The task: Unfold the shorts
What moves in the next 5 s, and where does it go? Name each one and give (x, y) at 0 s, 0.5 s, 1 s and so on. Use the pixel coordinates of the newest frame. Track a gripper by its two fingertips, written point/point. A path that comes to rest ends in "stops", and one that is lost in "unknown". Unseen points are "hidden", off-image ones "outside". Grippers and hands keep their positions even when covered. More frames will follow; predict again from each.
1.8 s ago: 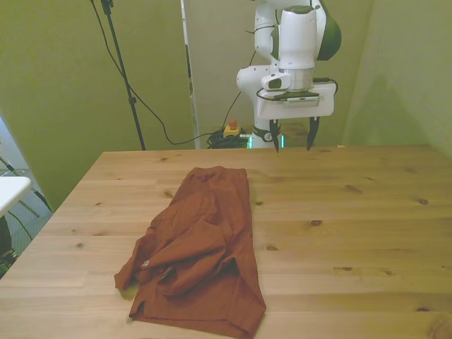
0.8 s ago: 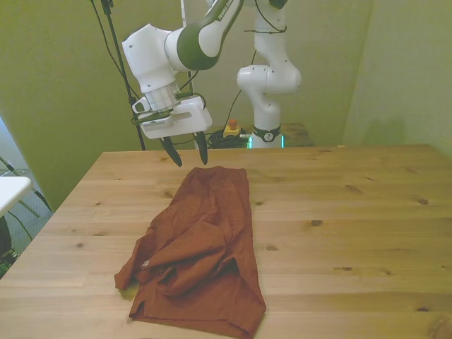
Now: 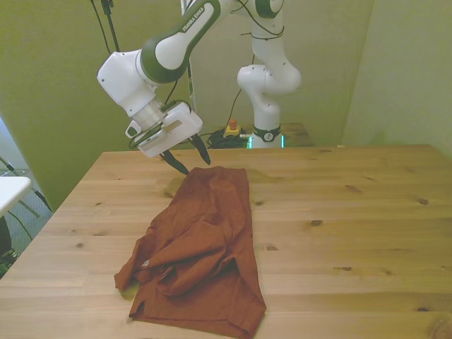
rust-orange shorts: (202, 257) (202, 257) (202, 257) (203, 256) (203, 255) (205, 252) (209, 250) (218, 248) (223, 247) stops
gripper: (187, 171)/(207, 162) (193, 177)/(213, 166) (195, 176)/(211, 167) (198, 174)/(206, 169) (198, 171)/(198, 170) (225, 163)/(225, 163) (266, 169)/(266, 169) (306, 168)/(306, 168) (308, 168)/(316, 164) (278, 175)/(300, 169) (195, 188)/(223, 192)

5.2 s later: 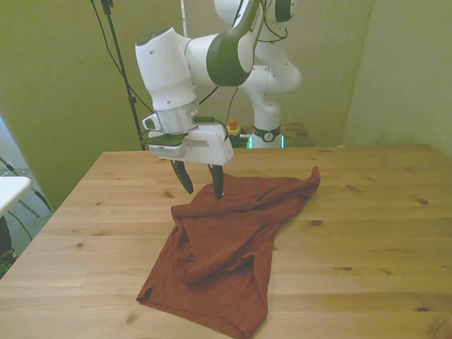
gripper: (190, 192)/(214, 199) (180, 200)/(197, 212) (177, 204)/(198, 214) (179, 202)/(200, 210) (177, 208)/(198, 215) (177, 210)/(195, 215) (181, 213)/(191, 216) (185, 214)/(185, 214) (176, 207)/(176, 207) (202, 213)/(202, 213) (262, 241)/(262, 241)

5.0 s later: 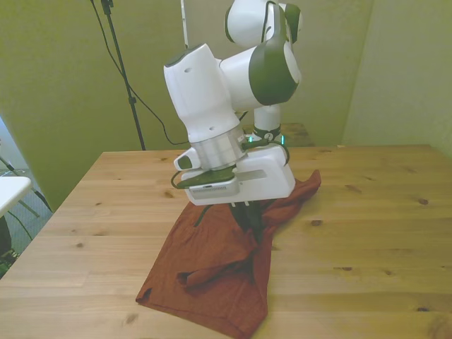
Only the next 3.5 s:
rust-orange shorts: (224, 247) (241, 250) (261, 255) (265, 257) (270, 258) stops
gripper: (257, 239)/(257, 239) (329, 260)/(329, 260) (376, 267)/(376, 267) (395, 283)/(395, 283) (381, 285)/(402, 284) (266, 269)/(303, 279) (269, 244)/(315, 250) (257, 204)/(296, 203)

